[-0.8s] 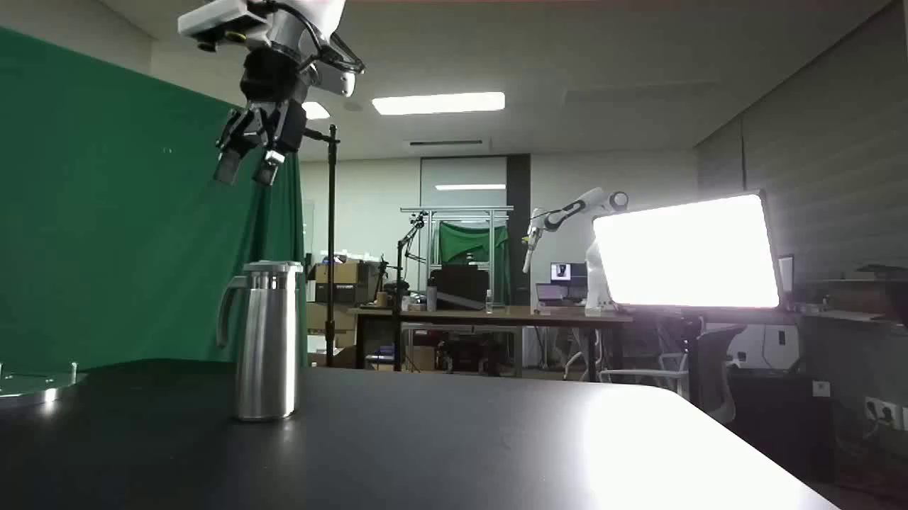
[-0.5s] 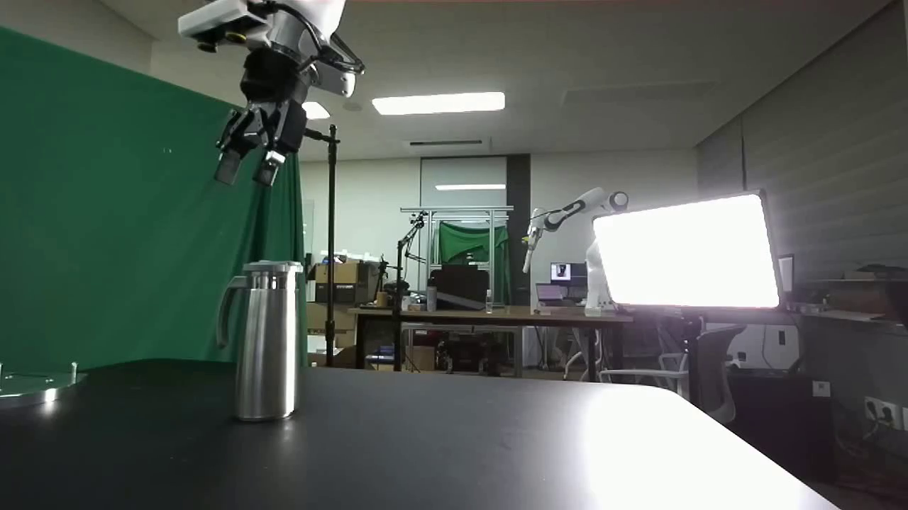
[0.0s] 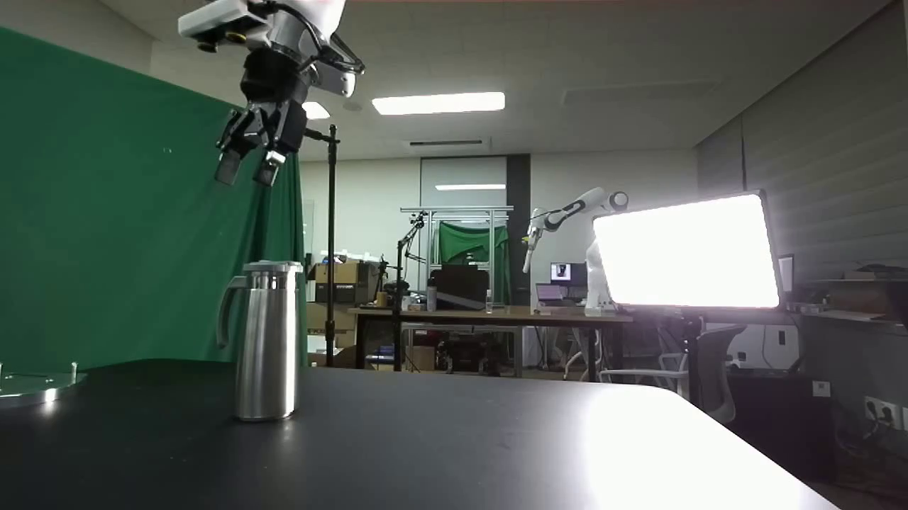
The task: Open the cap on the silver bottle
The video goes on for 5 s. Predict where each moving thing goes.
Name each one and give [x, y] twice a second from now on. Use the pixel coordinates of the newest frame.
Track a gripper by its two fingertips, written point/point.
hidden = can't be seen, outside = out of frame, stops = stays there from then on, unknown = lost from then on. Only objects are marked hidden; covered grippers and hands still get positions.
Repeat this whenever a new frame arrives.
black robot gripper: [223, 183]/[263, 186] [259, 208]/[298, 202] [280, 232]/[300, 227] [281, 238]/[288, 238] [275, 244]/[281, 245] [272, 249]/[278, 251] [272, 255]/[277, 256] [271, 260]/[277, 262] [274, 261]/[282, 261] [264, 259]/[273, 258] [262, 252]/[271, 250]

